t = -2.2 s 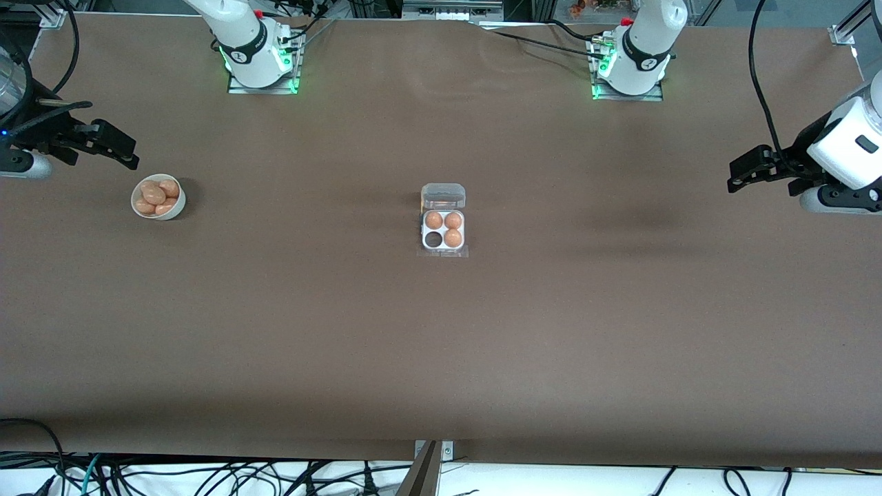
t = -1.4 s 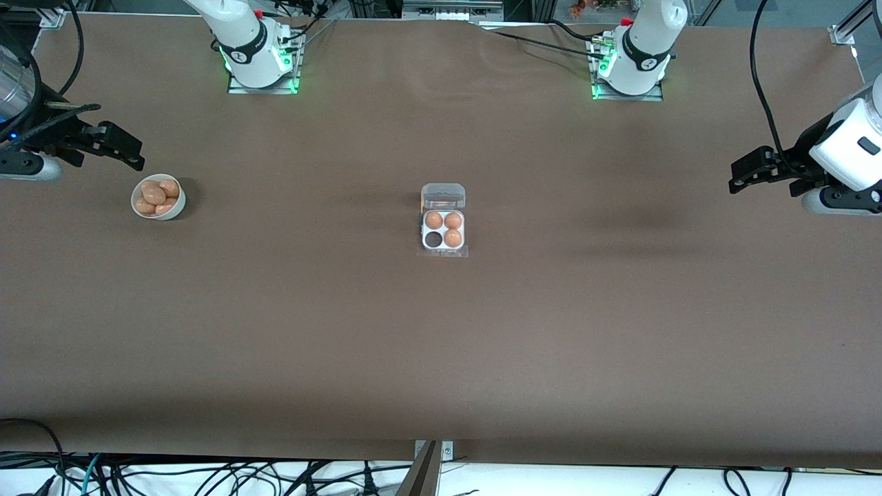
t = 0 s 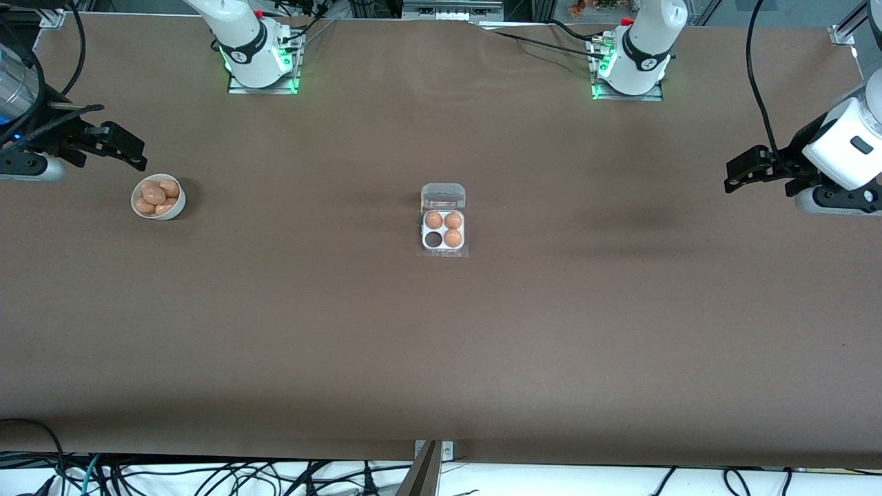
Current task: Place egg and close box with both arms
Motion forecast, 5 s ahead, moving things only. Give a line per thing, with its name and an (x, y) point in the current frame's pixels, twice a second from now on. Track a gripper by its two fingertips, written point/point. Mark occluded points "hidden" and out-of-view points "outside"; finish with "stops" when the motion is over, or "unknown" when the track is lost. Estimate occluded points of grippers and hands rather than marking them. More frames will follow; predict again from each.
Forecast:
robot's right gripper: (86, 162)/(141, 166) (87, 162)/(142, 166) (103, 170)/(157, 172) (132, 210)/(178, 210) (108, 213)/(149, 205) (112, 201)/(149, 189) (122, 199)/(158, 185) (129, 199)/(163, 184) (137, 199)/(166, 185) (144, 198)/(162, 190) (144, 199)/(162, 191)

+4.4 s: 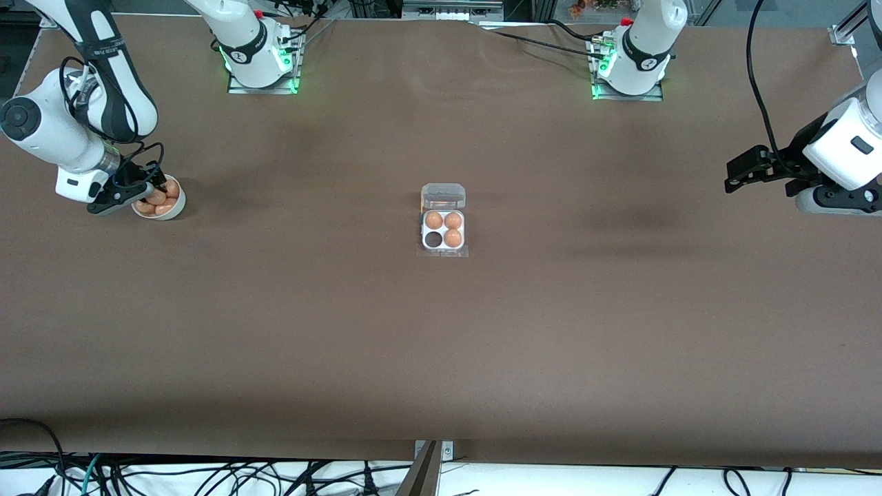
brown egg: (153, 194) (154, 195) (155, 196) (172, 201) (234, 218) (294, 233) (334, 234) (375, 236) (412, 237) (431, 235) (440, 231)
robot's right gripper: (143, 199)/(163, 190) (144, 199)/(162, 191) (140, 203)/(157, 194) (158, 217)/(176, 208) (220, 235)/(238, 231) (286, 231)/(303, 233) (337, 225)/(349, 235) (381, 228)/(388, 245) (412, 228)/(417, 247) (428, 226)/(433, 244) (440, 222)/(446, 239)

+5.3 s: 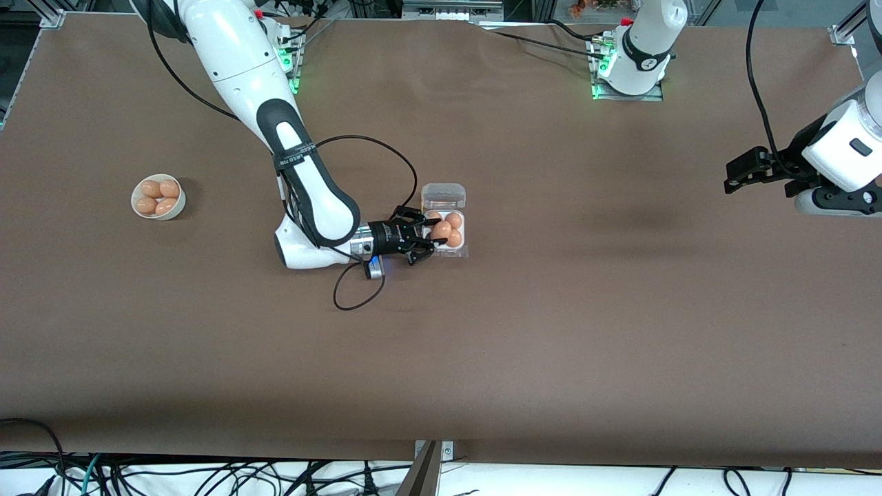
robot's left gripper: (729, 187)/(786, 190) (729, 187)/(786, 190) (728, 188)/(784, 191) (691, 194)/(735, 196) (608, 186)/(620, 185) (520, 161)/(525, 161) (476, 151)/(479, 151) (448, 157)/(450, 157) (447, 164)/(449, 164) (440, 175)/(442, 175) (436, 190)/(438, 190)
robot's right gripper: (440, 222)/(445, 239) (436, 220)/(444, 241) (417, 219)/(434, 247) (326, 242)/(358, 257) (195, 257)/(240, 257) (107, 199)/(161, 202) (65, 164)/(120, 172) (73, 171)/(127, 178) stops

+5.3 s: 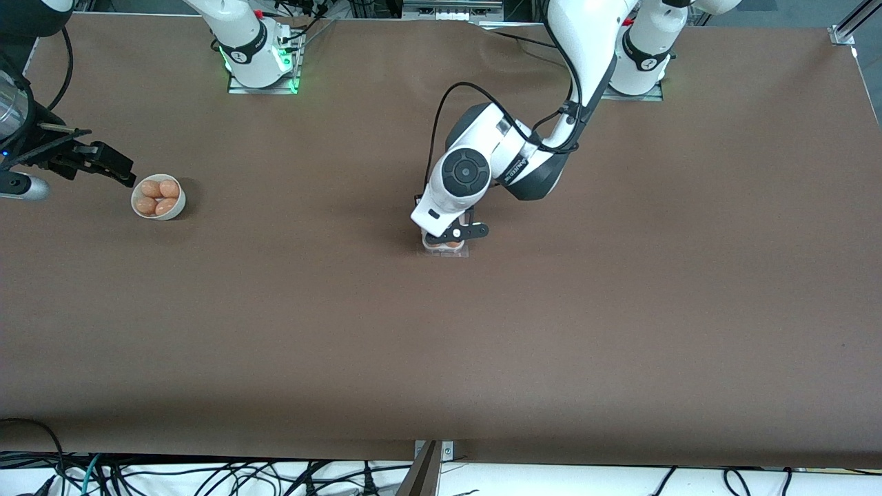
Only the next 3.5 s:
robot's left gripper: (438, 203)/(441, 203) (451, 221)/(462, 219) (510, 267)/(553, 259) (594, 281)/(642, 269) (696, 248)/(752, 242) (729, 210)/(784, 207) (744, 194)/(797, 191) (737, 198)/(791, 197)

